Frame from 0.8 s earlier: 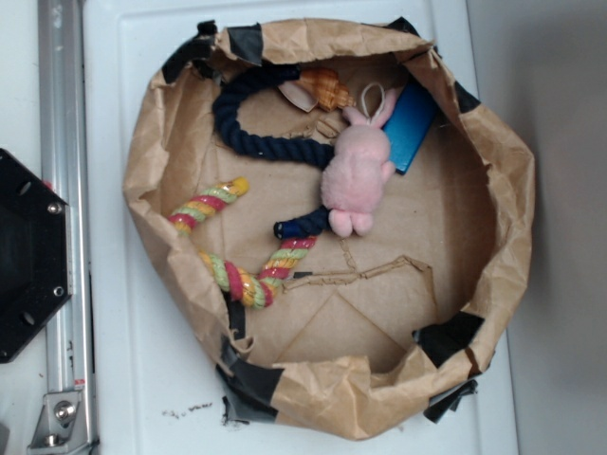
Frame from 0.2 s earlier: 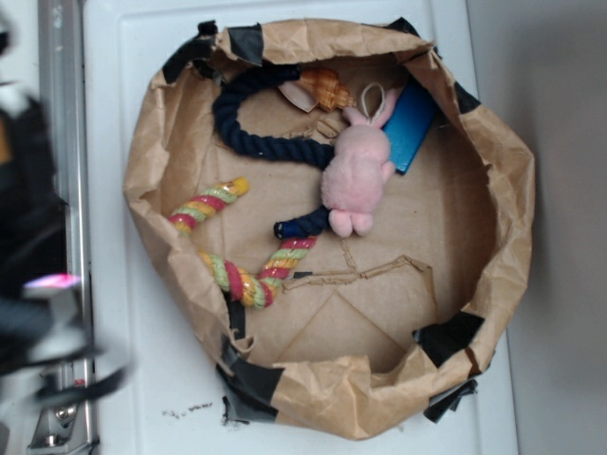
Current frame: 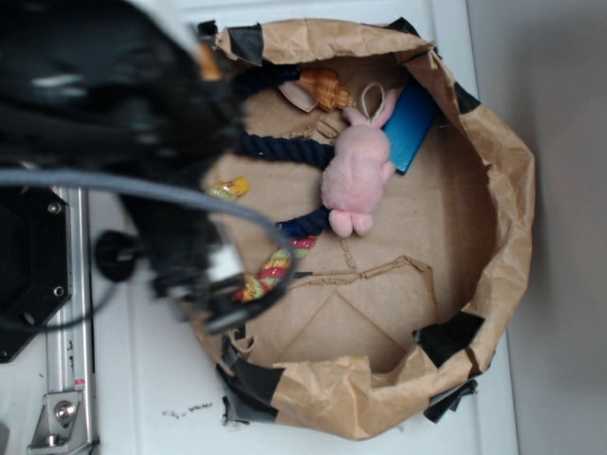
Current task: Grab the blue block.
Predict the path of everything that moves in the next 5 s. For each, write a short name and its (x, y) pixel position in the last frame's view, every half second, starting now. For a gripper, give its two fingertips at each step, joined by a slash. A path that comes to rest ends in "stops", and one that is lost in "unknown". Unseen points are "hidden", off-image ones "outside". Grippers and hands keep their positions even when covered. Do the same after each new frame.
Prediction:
blue block: (409, 126) hidden hidden hidden (414, 125) (400, 139) (384, 155) (387, 156) (397, 163) (369, 163) (338, 158)
pink plush bunny: (358, 171) (358, 171) (354, 170) (344, 168) (334, 166) (337, 166) (340, 167) (336, 171) (334, 174) (303, 170) (272, 165)
robot's right gripper: (165, 124)/(206, 239) (364, 114)/(427, 192) (417, 114)/(450, 196) (385, 90)/(429, 158) (324, 78)/(374, 145) (353, 84)/(405, 145) (357, 103)/(408, 164) (380, 117)/(427, 180) (397, 126)/(431, 170) (369, 124)/(392, 159) (335, 157)/(342, 211)

